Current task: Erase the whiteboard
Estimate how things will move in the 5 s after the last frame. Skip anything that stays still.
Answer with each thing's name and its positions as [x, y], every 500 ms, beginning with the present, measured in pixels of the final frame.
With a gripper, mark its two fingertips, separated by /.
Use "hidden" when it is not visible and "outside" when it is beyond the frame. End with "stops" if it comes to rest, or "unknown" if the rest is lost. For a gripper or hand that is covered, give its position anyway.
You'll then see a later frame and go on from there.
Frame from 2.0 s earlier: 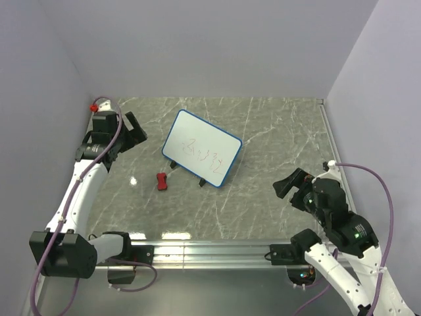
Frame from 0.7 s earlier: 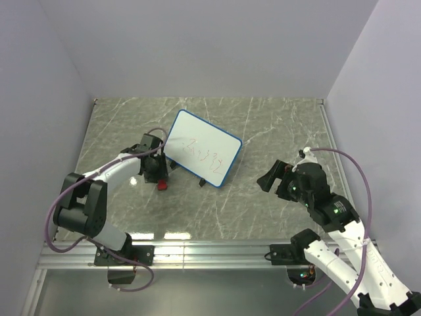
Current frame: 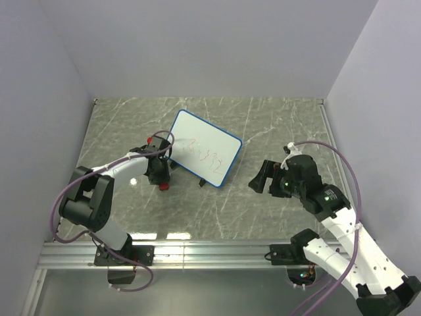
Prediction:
blue-framed whiteboard: [202, 149] [202, 149] [202, 149] [202, 149] [203, 148] [207, 146] [213, 147] [216, 147] stops
red bone-shaped eraser: [163, 181] [166, 169] [205, 150] [208, 154] [214, 154] [217, 157] [212, 161] [217, 172] [222, 184] [213, 163] [230, 176]
robot's left gripper: [160, 184]/[166, 182] [164, 171]/[170, 170] [201, 152]/[207, 152] [205, 155]/[210, 155] [212, 157]/[217, 158] [216, 159]/[221, 159] [208, 162]/[213, 162] [216, 175]/[221, 175] [220, 186]/[224, 187] [211, 165]/[216, 164] [229, 179]/[233, 179]
robot's right gripper: [250, 183]/[269, 187] [242, 154]/[257, 160] [239, 142]/[250, 151] [234, 137]/[242, 144] [231, 137]/[232, 138] [236, 139]/[236, 139] [242, 148]/[242, 148] [246, 149]/[246, 149] stops

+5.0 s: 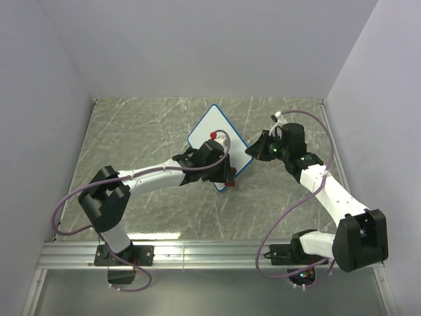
red bone-shaped eraser: [230, 177] [217, 152] [226, 171] [209, 157] [224, 172] [205, 155] [219, 159] [206, 129] [208, 157] [222, 151] [222, 146]
robot's left gripper: [229, 179]/[233, 179] [216, 155]/[220, 154] [224, 171]/[228, 171] [202, 158]/[206, 157] [221, 172]/[225, 171] [203, 157]/[207, 156] [218, 164]/[222, 163] [206, 130]/[210, 128] [208, 163]/[212, 162] [216, 137]/[220, 136] [208, 143]/[212, 142]

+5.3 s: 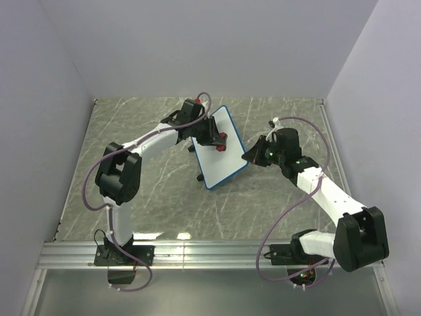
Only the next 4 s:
red bone-shaped eraser: [222, 142] [207, 143] [205, 151] [213, 148] [204, 141] [176, 148] [166, 176] [166, 181] [166, 181]
robot's left gripper: [219, 144]/[223, 143] [201, 139]/[205, 138] [203, 155]/[207, 155] [218, 149]/[222, 148] [206, 138]/[210, 138] [174, 154]/[178, 153] [158, 185]/[175, 179] [151, 168]/[172, 160] [141, 139]/[164, 133]
robot's right gripper: [243, 157]/[243, 157] [242, 156]/[242, 156] [242, 156]/[242, 156] [243, 156]/[243, 156] [241, 157]/[241, 157] [235, 160]/[249, 163] [243, 149]/[259, 152] [260, 160]/[276, 163] [264, 172]/[280, 176]

